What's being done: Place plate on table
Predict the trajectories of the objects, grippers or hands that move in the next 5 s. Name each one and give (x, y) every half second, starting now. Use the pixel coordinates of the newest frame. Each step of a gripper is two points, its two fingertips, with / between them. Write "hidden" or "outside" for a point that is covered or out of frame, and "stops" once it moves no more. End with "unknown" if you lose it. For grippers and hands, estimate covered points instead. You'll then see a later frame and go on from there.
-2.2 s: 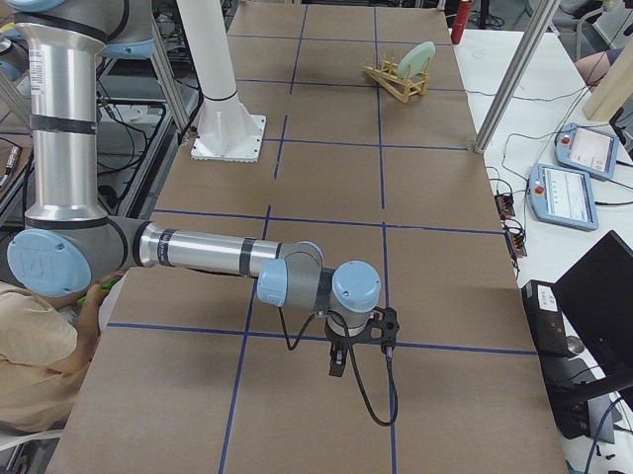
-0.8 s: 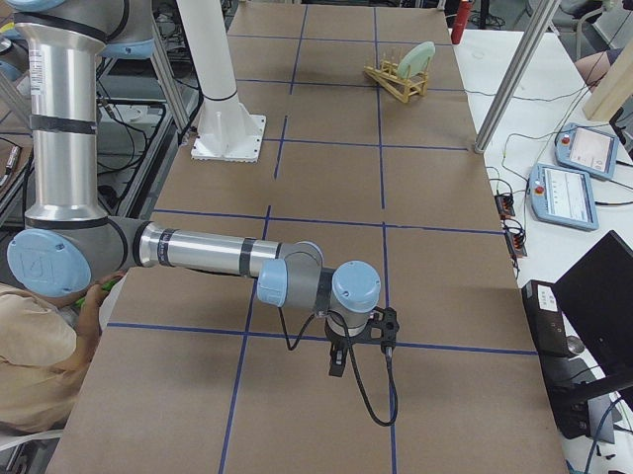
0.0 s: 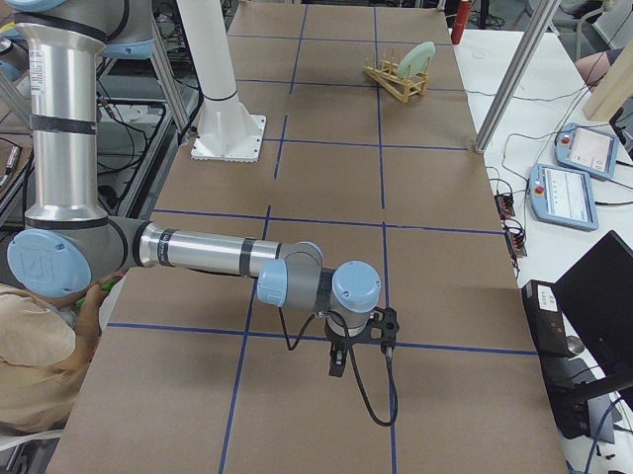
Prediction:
pale green plate: (415, 60) (415, 60) (415, 60) (417, 61) (421, 63) (423, 61) (409, 61) (395, 61) (378, 67) (359, 81) (339, 96)
robot's left gripper: (386, 7)/(395, 4) (412, 27)/(425, 20) (422, 45)/(437, 37) (422, 54)/(435, 49) (431, 53)/(432, 52) (435, 50)/(436, 50) (437, 46)/(438, 45) (423, 33)/(424, 32) (379, 71)/(380, 71) (344, 95)/(345, 96) (344, 111)/(345, 112)

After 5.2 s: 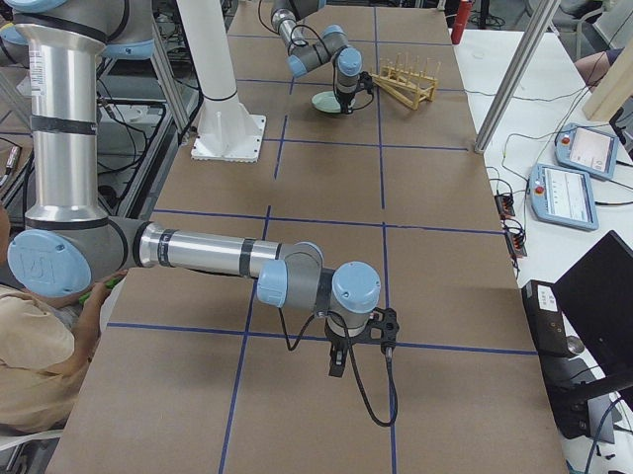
robot's left gripper: (341, 115)/(341, 115) (334, 121)/(335, 122) (349, 104)/(352, 115) (382, 55)/(388, 66) (394, 13)/(394, 23) outside outside outside stops

